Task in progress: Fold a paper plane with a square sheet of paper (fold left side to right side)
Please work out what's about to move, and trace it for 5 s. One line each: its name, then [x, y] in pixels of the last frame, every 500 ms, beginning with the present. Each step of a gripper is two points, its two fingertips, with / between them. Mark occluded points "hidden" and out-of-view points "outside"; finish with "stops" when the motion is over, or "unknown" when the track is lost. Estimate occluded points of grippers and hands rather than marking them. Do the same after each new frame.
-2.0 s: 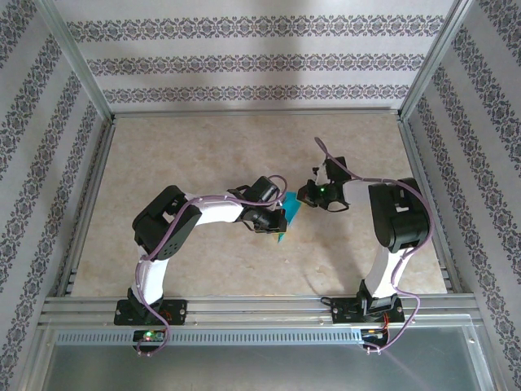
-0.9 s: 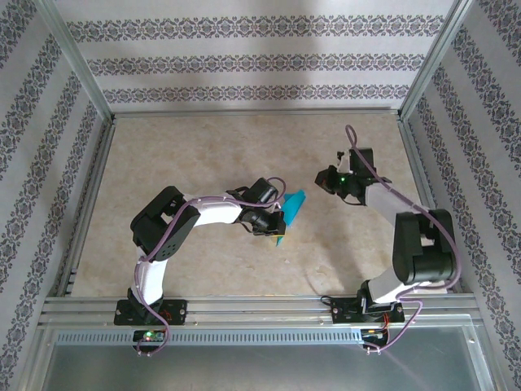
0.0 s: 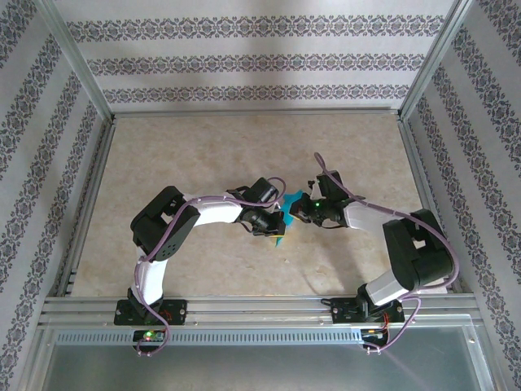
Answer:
robot's right gripper: [290, 213]/[290, 213] [285, 218]/[285, 218] stops

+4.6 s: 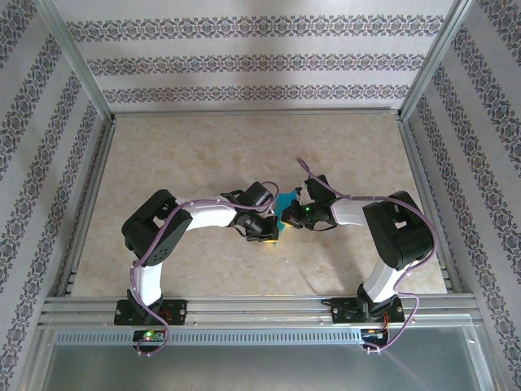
robot's right gripper: [281, 221]/[282, 222] [284, 217]/[284, 217] [280, 227]/[280, 227] [281, 228]/[282, 228] [295, 209]/[295, 210] [288, 207]/[288, 207] [282, 206]/[283, 206] [284, 211]/[285, 211] stops

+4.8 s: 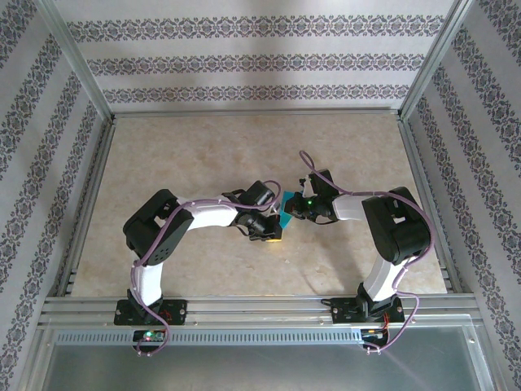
robot's left gripper: [280, 239]/[280, 239] [279, 240]/[279, 240] [278, 241]/[279, 241] [269, 249]/[269, 249] [283, 234]/[283, 234] [285, 233]/[285, 233] [282, 237]/[282, 237] [268, 249]/[268, 249] [257, 216]/[258, 216] [237, 213]/[243, 212] [222, 212]/[235, 210]
robot's right gripper: [284, 211]/[285, 211] [284, 211]/[285, 211] [284, 211]/[285, 211] [284, 212]/[284, 212] [284, 212]/[284, 212] [283, 212]/[284, 212] [283, 212]/[283, 212] [282, 211]/[282, 211] [278, 192]/[294, 198] [285, 199]/[304, 207] [285, 203]/[297, 209]

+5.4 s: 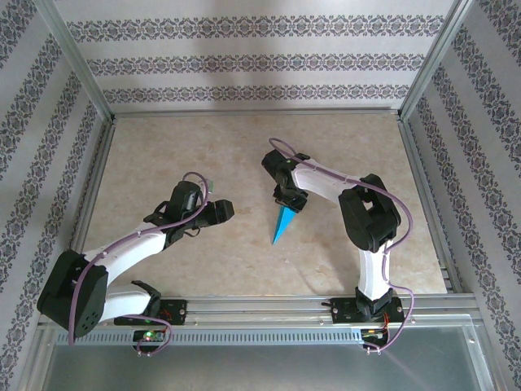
blue paper plane: [286, 213] [285, 211] [294, 192] [286, 184] [275, 181] [270, 184] [265, 186] [264, 193] [264, 201] [264, 206] [263, 208]
robot's left gripper: [220, 212]/[233, 209] [211, 204]/[225, 200] [199, 198]/[213, 190] [216, 192]/[223, 185] [245, 183]/[249, 179] [252, 185]/[255, 182] [256, 186]/[257, 184] [255, 188]/[255, 188] [257, 198]/[257, 198] [255, 202]/[256, 202] [256, 203]/[256, 203]
robot's right gripper: [287, 205]/[294, 209] [293, 204]/[293, 204] [303, 185]/[303, 185] [303, 176]/[303, 176] [287, 177]/[287, 177] [281, 177]/[281, 177] [277, 180]/[277, 180] [282, 186]/[289, 190] [276, 207]/[286, 207] [257, 217]/[270, 217] [257, 217]/[270, 216]

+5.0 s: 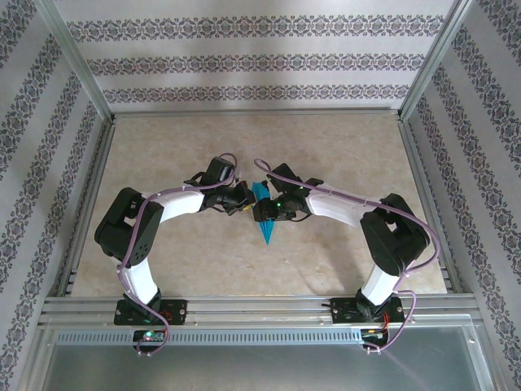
blue paper plane: [263, 208] [264, 208] [265, 211] [265, 213] [266, 212] [269, 192] [272, 169] [271, 169] [269, 170] [267, 170] [265, 170]
robot's left gripper: [256, 203]/[256, 203] [256, 203]/[256, 203] [257, 205]/[257, 205] [257, 207]/[257, 207] [251, 213]/[257, 208] [213, 191]/[226, 185] [184, 213]/[205, 205] [180, 218]/[201, 208] stops
robot's right gripper: [257, 217]/[270, 216] [262, 217]/[272, 216] [265, 220]/[272, 220] [264, 224]/[270, 224] [267, 224]/[267, 224] [271, 196]/[272, 196] [270, 173]/[270, 173] [271, 178]/[271, 178] [269, 179]/[272, 179] [266, 179]/[273, 180] [263, 179]/[274, 180]

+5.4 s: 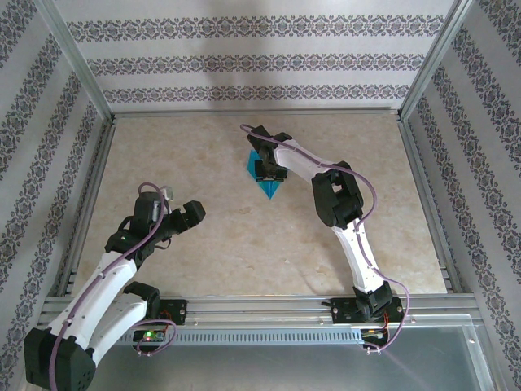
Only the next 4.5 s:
robot's left gripper: [181, 220]/[202, 210] [181, 219]/[201, 208] [181, 219]/[201, 207] [181, 218]/[201, 206] [176, 210]/[199, 198] [155, 200]/[181, 188] [143, 201]/[170, 188] [139, 200]/[167, 188] stops
robot's right gripper: [264, 180]/[275, 180] [265, 180]/[277, 181] [265, 180]/[277, 180] [264, 180]/[276, 180] [263, 166]/[277, 166] [292, 179]/[319, 176] [344, 186]/[376, 191] [354, 191]/[384, 196] [346, 186]/[375, 190] [339, 184]/[367, 186]

